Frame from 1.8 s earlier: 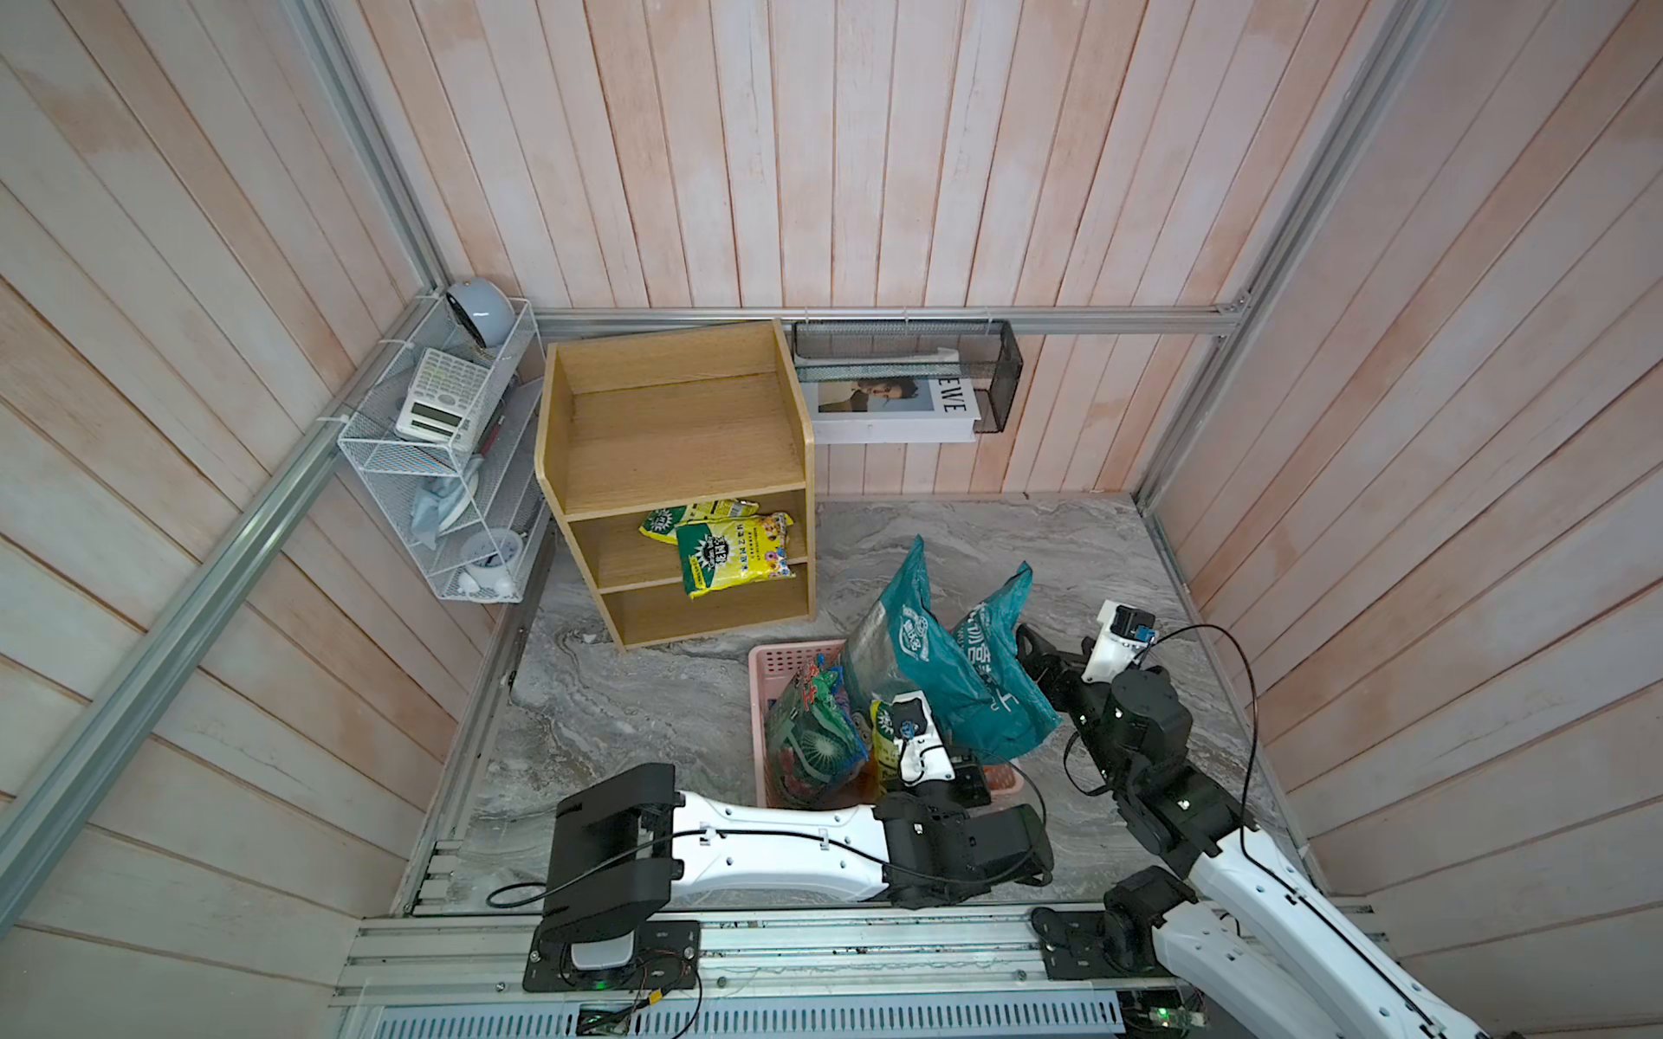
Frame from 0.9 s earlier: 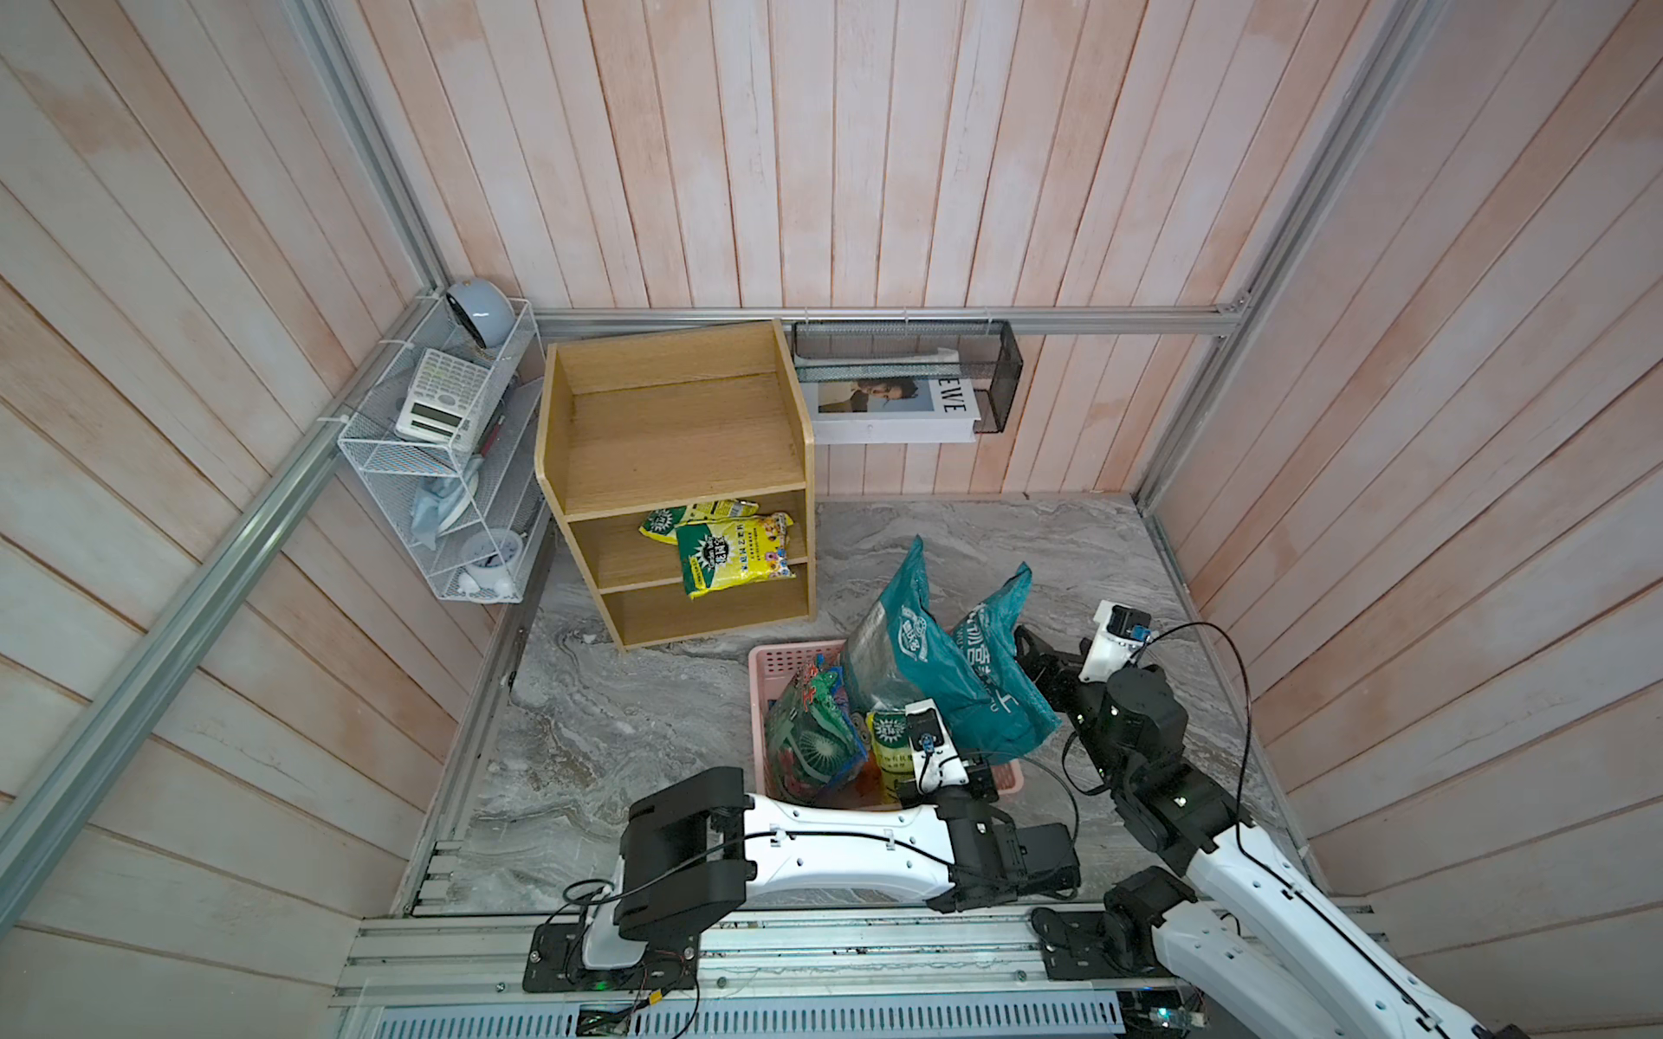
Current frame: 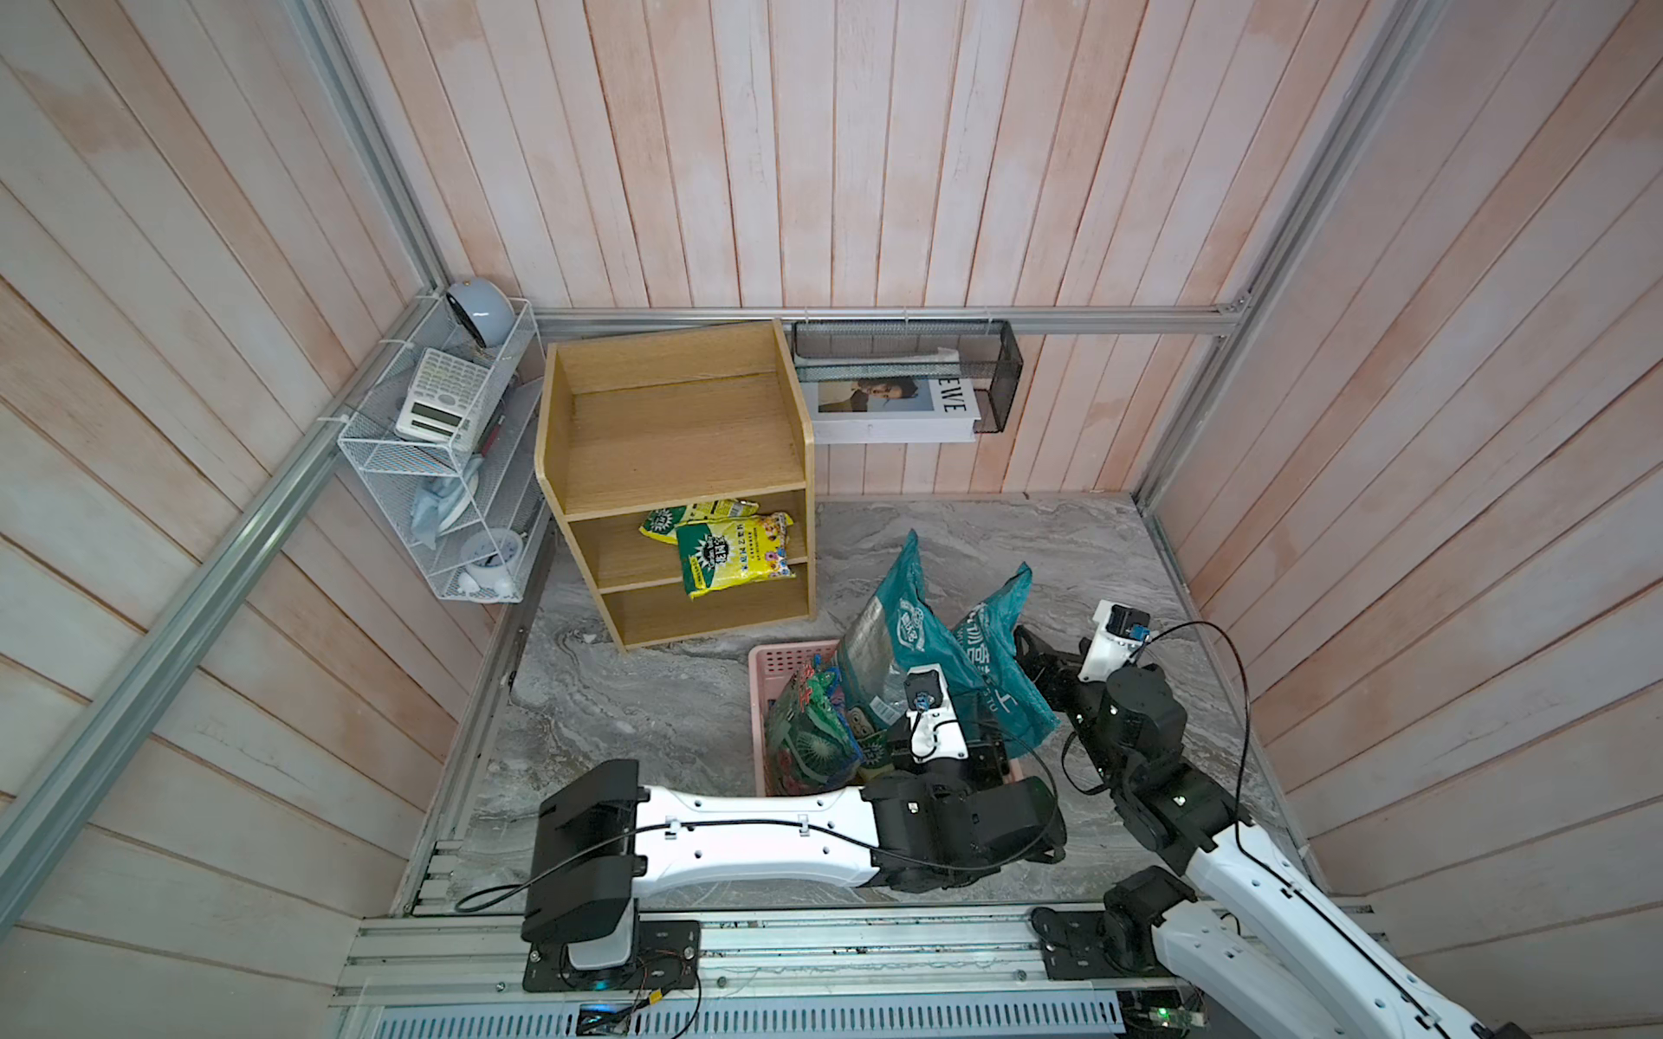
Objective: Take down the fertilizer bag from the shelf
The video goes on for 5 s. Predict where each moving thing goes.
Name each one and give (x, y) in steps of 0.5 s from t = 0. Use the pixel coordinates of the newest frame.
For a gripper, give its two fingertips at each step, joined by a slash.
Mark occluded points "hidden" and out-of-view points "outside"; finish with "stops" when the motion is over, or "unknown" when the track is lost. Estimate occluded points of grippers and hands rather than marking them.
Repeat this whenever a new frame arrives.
yellow fertilizer bag with flower print: (733, 553) (733, 553) (733, 553) (733, 553) (733, 553) (734, 552) (735, 554) (699, 584) (720, 605) (762, 620) (780, 650)
robot's left gripper: (917, 707)/(979, 700) (813, 626)/(867, 611) (705, 637)/(740, 612) (709, 624)/(728, 596) (702, 610)/(714, 582) (695, 588)/(704, 565) (694, 577)/(696, 572) (684, 571)/(686, 566) (718, 587)/(723, 583) (754, 600)/(759, 597) (776, 645)/(782, 643)

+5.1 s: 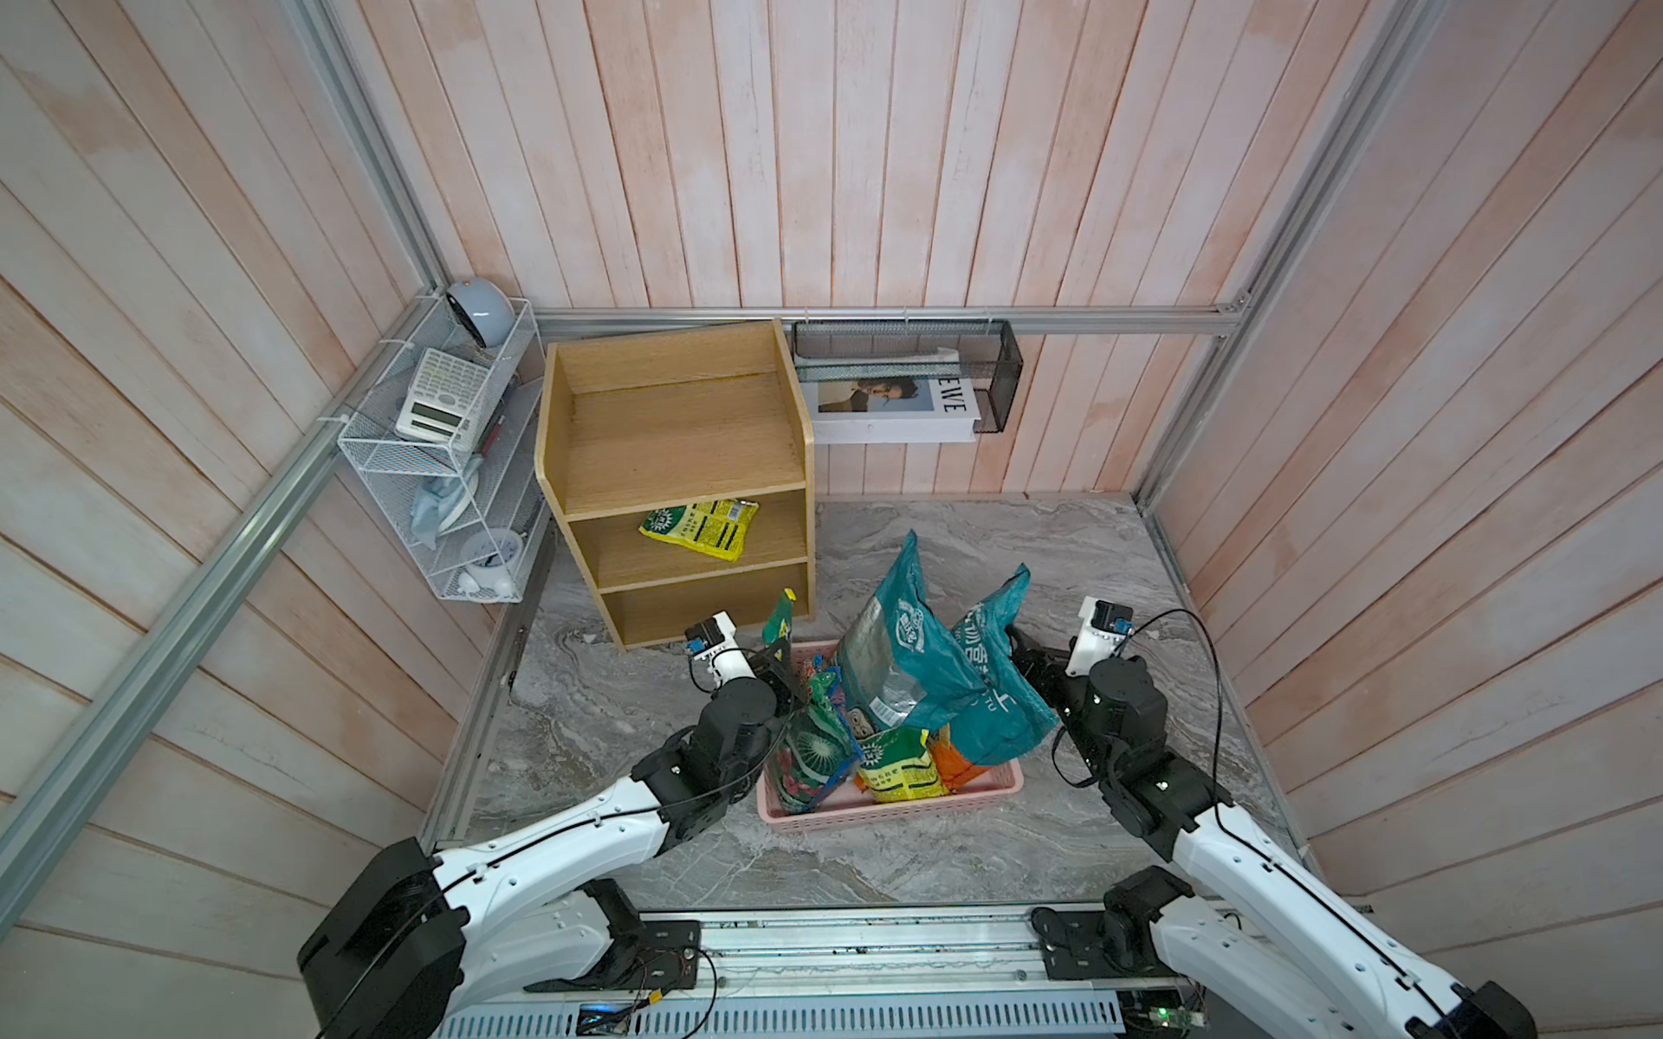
robot's left gripper: (779, 646)/(785, 643) (786, 644)/(792, 641) (804, 640)/(808, 636) (801, 665)/(804, 661) (770, 641)/(792, 620) (695, 635)/(709, 619) (653, 598)/(667, 567) (675, 557)/(679, 545) (672, 557)/(677, 543) (670, 545)/(675, 531) (673, 535)/(680, 514)

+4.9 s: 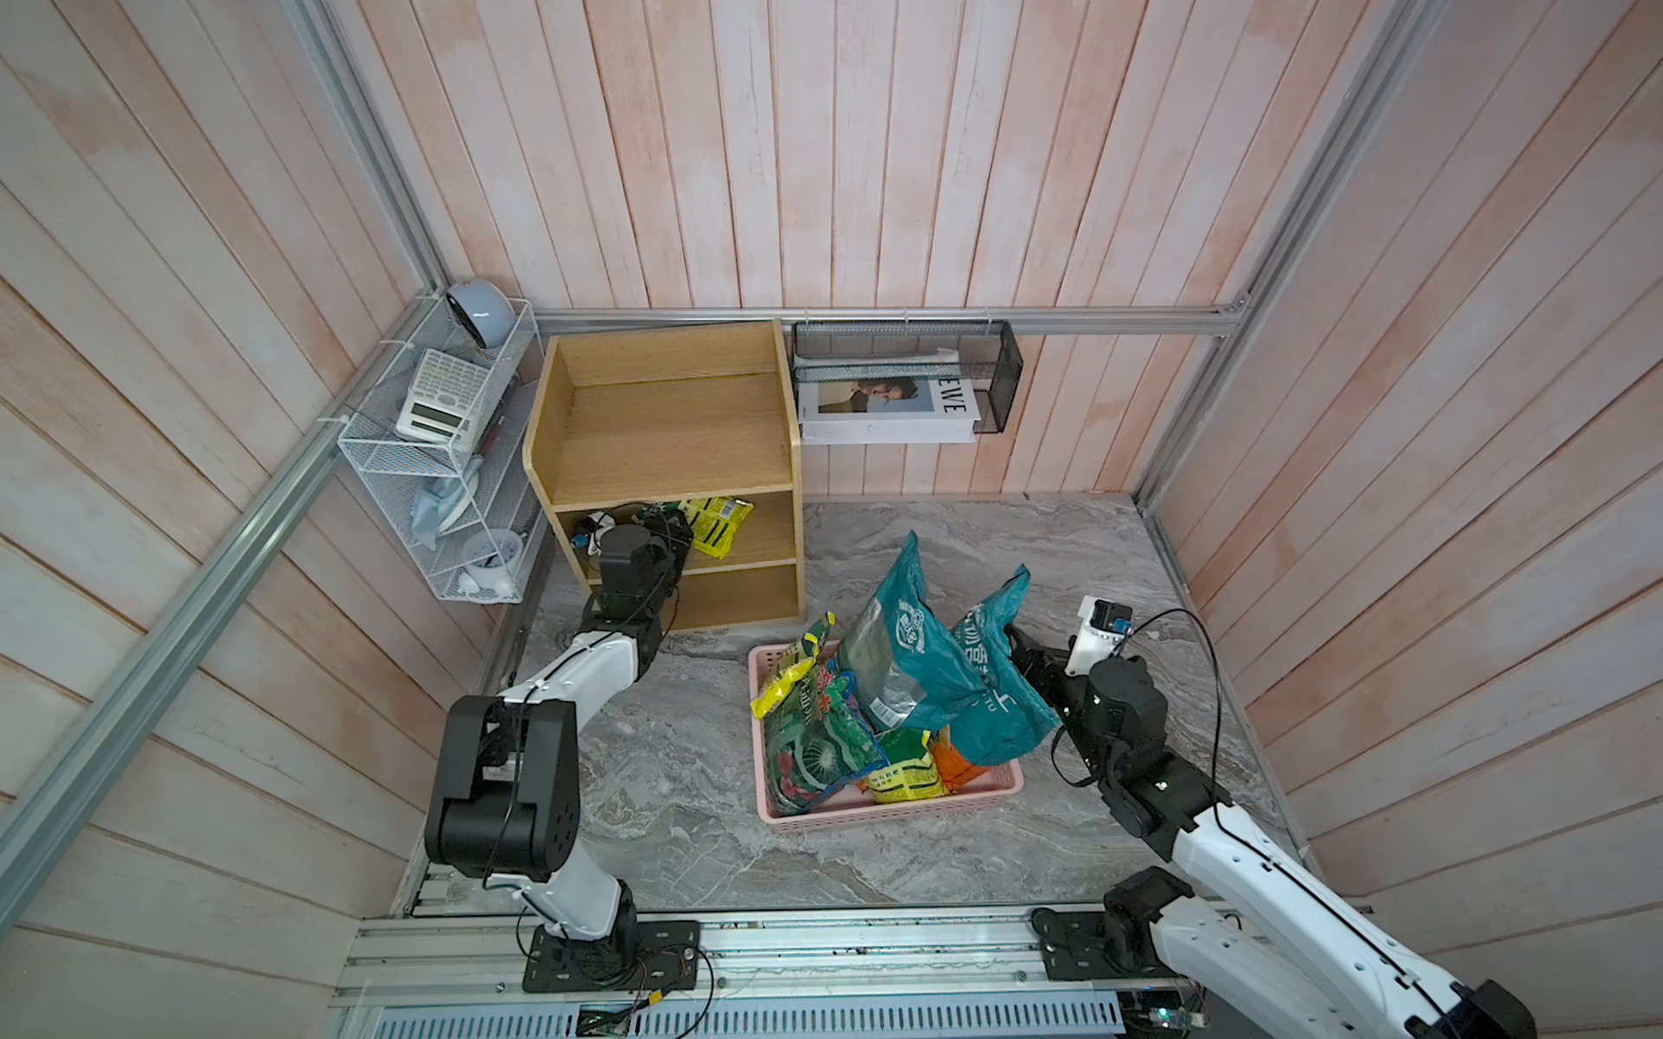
small yellow-green fertilizer bag: (696, 525) (699, 526) (709, 538) (717, 709) (717, 709) (717, 709) (717, 709) (720, 703) (710, 696) (720, 709) (758, 729)
robot's left gripper: (672, 537)/(680, 513) (677, 533)/(678, 532) (698, 540)/(699, 538) (713, 567)/(714, 566) (691, 640)/(724, 621) (679, 685)/(720, 652) (686, 694)/(724, 664) (696, 686)/(721, 668) (703, 670)/(706, 668) (694, 659)/(698, 656) (740, 685)/(744, 683)

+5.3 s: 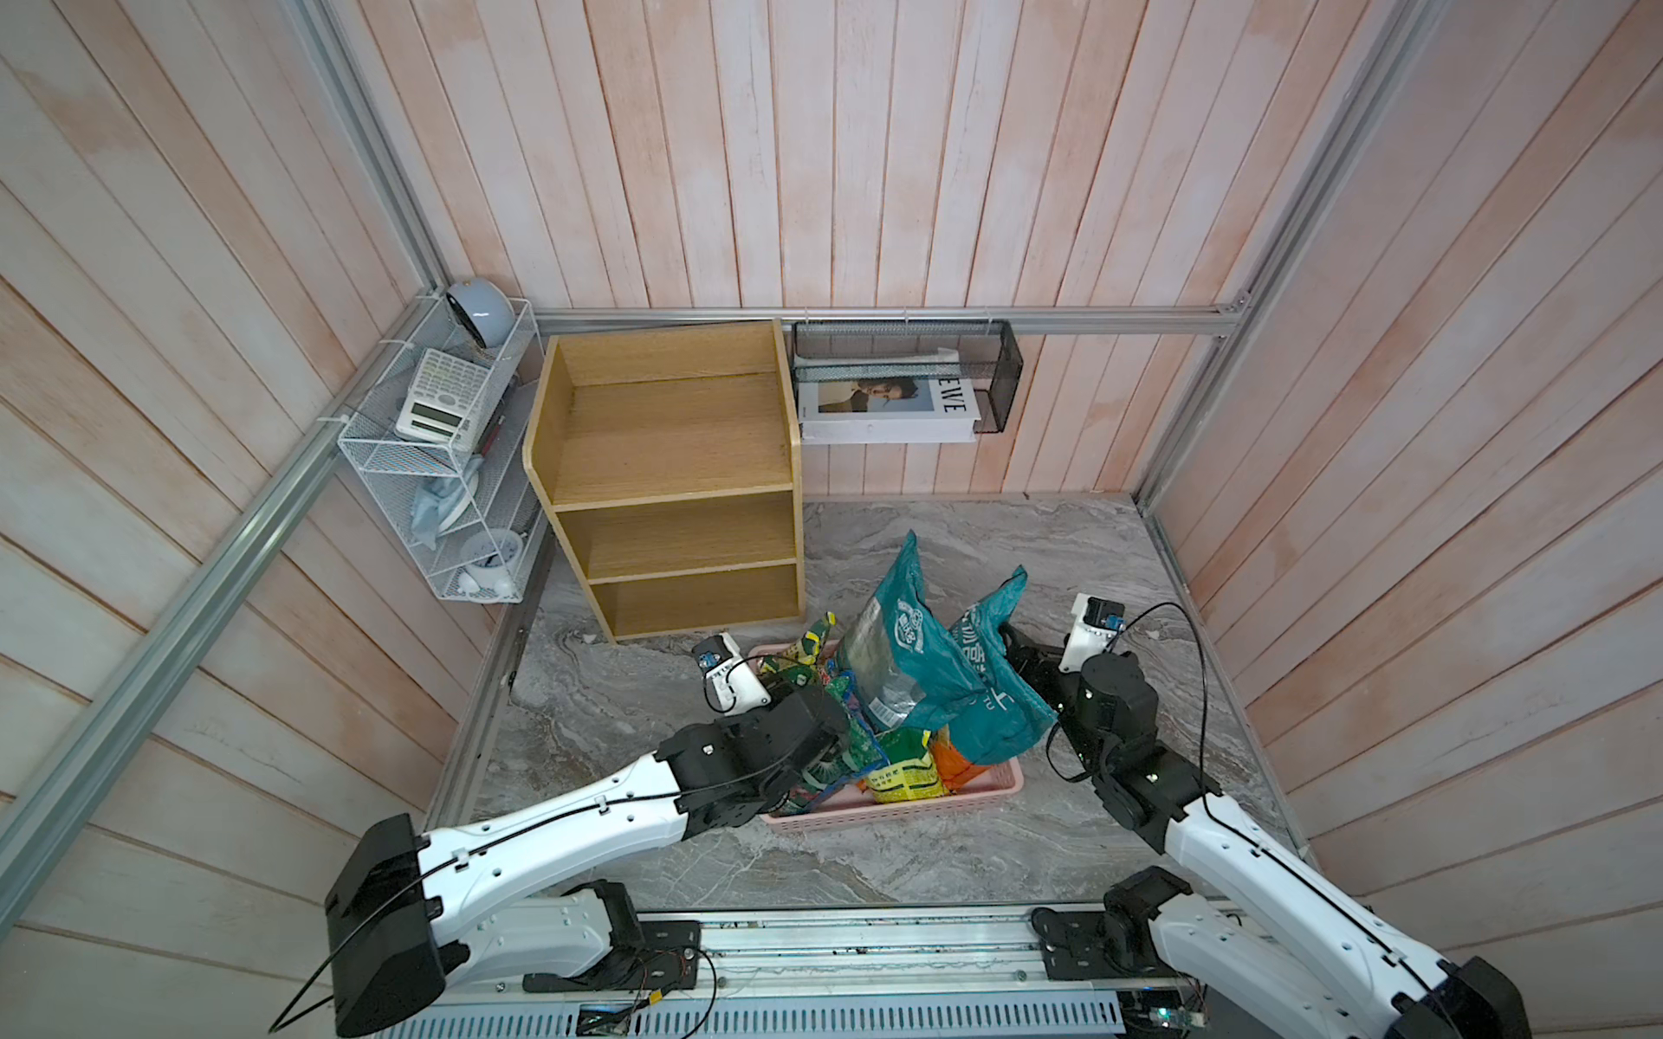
robot's left gripper: (769, 680)/(773, 678) (803, 681)/(807, 679) (783, 717)/(787, 715) (788, 725)/(791, 723) (789, 723)/(815, 704) (792, 686)/(794, 685) (771, 738)/(773, 737) (779, 738)/(781, 737) (700, 662)/(768, 629) (546, 676)/(610, 633) (536, 666)/(597, 626)
robot's right gripper: (1001, 626)/(1064, 637) (1002, 626)/(1064, 637) (1002, 626)/(1064, 637) (1002, 626)/(1065, 637) (1002, 626)/(1065, 637) (1002, 627)/(1065, 637) (1002, 627)/(1065, 637) (1003, 627)/(1066, 637) (1083, 593)/(1154, 619) (1079, 637)/(1149, 655) (1071, 627)/(1138, 642)

